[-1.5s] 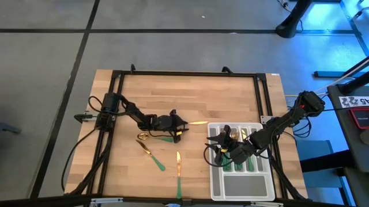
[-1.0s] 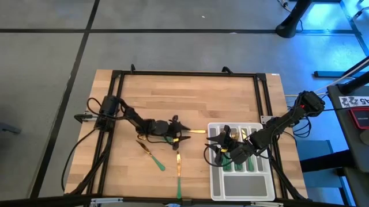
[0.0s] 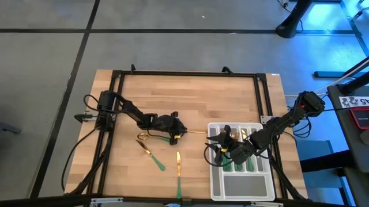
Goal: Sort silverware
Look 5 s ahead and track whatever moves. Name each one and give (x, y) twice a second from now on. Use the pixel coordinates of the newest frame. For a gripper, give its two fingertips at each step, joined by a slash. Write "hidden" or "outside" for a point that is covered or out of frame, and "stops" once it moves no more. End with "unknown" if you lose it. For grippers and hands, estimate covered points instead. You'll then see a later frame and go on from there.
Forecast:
robot's right gripper: (205, 144)/(207, 139) (205, 144)/(207, 139) (205, 144)/(207, 139) (205, 144)/(207, 139) (199, 132)/(200, 127) (194, 129)/(194, 120) (192, 129)/(192, 125) (193, 128)/(193, 128) (191, 128)/(191, 128) stops

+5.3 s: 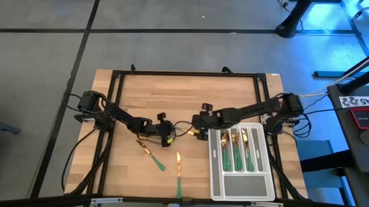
gold knife with green handle: (184, 131) (184, 131) (182, 130) (181, 128) (180, 131) (180, 134) (179, 135) (176, 135) (173, 136) (171, 135) (170, 135)
robot's left gripper: (175, 129)/(175, 129) (178, 129)/(178, 129) (178, 124)/(178, 129) (174, 129)/(174, 130) (172, 134)/(173, 135) (172, 137)/(172, 137) (172, 137)/(172, 137) (170, 132)/(171, 138) (168, 138)/(168, 139) (166, 135)/(166, 135) (168, 135)/(168, 136)
robot's right gripper: (195, 126)/(196, 120) (204, 141)/(206, 134) (196, 142)/(198, 136) (193, 148)/(193, 142) (187, 136)/(188, 128) (190, 134)/(189, 128) (190, 135)/(190, 135) (183, 139)/(183, 139) (180, 133)/(180, 133) (187, 139)/(188, 133) (187, 139)/(187, 133)

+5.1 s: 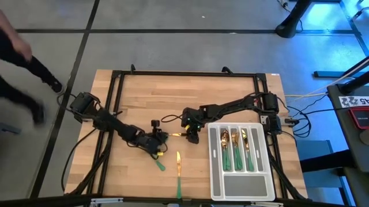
robot's left gripper: (168, 134)/(168, 136) (165, 135)/(165, 136) (164, 135)/(164, 135) (165, 135)/(165, 135) (171, 145)/(171, 145) (176, 140)/(176, 140) (177, 139)/(177, 139) (175, 140)/(175, 140) (166, 134)/(166, 140) (162, 130)/(163, 138) (161, 136)/(161, 139)
robot's right gripper: (187, 139)/(187, 133) (185, 141)/(185, 135) (184, 138)/(184, 132) (184, 141)/(185, 135) (184, 144)/(185, 139) (182, 146)/(182, 142) (180, 146)/(181, 142) (183, 142)/(183, 142) (183, 140)/(183, 140) stops

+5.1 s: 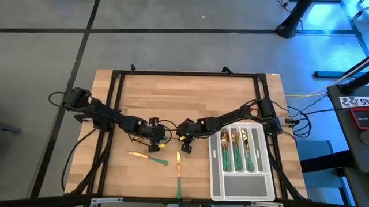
gold knife with green handle: (172, 136) (172, 136) (173, 135) (179, 133) (185, 130) (180, 136) (177, 140) (177, 140) (188, 140) (215, 142) (240, 146)
robot's left gripper: (161, 136)/(161, 138) (161, 139)/(161, 139) (160, 137)/(160, 137) (166, 137)/(166, 137) (177, 133)/(177, 133) (184, 133)/(184, 133) (180, 141)/(180, 141) (180, 140)/(180, 140) (181, 140)/(181, 140) (185, 139)/(183, 146) (184, 138)/(183, 145)
robot's right gripper: (181, 139)/(181, 138) (181, 141)/(181, 140) (182, 141)/(183, 136) (198, 134)/(200, 128) (208, 150)/(211, 144) (200, 150)/(205, 140) (192, 148)/(194, 137) (185, 149)/(184, 140) (178, 142)/(178, 141) (208, 140)/(208, 140) (243, 153)/(243, 153)

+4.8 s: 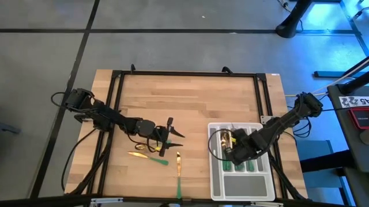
gold knife with green handle: (236, 144) (246, 148) stops
gold spoon with green handle: (153, 144) (153, 144) (153, 144) (153, 144) (153, 144) (153, 144) (154, 142) (157, 139) (161, 139) (161, 136) (161, 136)
robot's left gripper: (185, 138)/(183, 145) (184, 139)/(182, 145) (184, 139)/(182, 145) (183, 139)/(182, 146) (166, 151)/(165, 156) (142, 142)/(144, 147) (139, 139)/(141, 146) (143, 142)/(145, 149) (146, 148)/(146, 148) (150, 140)/(152, 142) (156, 136)/(160, 143)
robot's right gripper: (237, 149)/(238, 149) (247, 151)/(248, 151) (248, 153)/(249, 153) (245, 151)/(251, 150) (209, 140)/(212, 133) (197, 142)/(199, 136) (196, 139)/(198, 132) (196, 141)/(198, 135) (194, 150)/(194, 143) (184, 146)/(184, 139) (188, 146)/(188, 139)

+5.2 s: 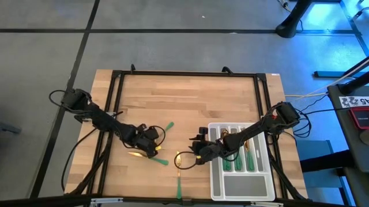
gold spoon with green handle: (161, 136) (160, 142) (163, 147) (168, 148) (183, 147) (211, 147) (225, 151) stops
robot's left gripper: (154, 138)/(157, 145) (154, 140)/(155, 143) (155, 147)/(155, 147) (156, 144)/(156, 144) (158, 134)/(160, 142) (157, 121)/(162, 127) (156, 121)/(161, 127) (156, 121)/(161, 127) (156, 121)/(160, 127) (156, 121)/(160, 128) (153, 151)/(150, 159)
robot's right gripper: (189, 146)/(190, 139) (179, 150)/(180, 143) (168, 148)/(167, 142) (172, 148)/(172, 146) (195, 144)/(195, 144) (226, 159)/(226, 159) (240, 172)/(240, 172) (240, 161)/(240, 161) (234, 158)/(234, 158) (227, 166)/(232, 162) (214, 180)/(216, 172)

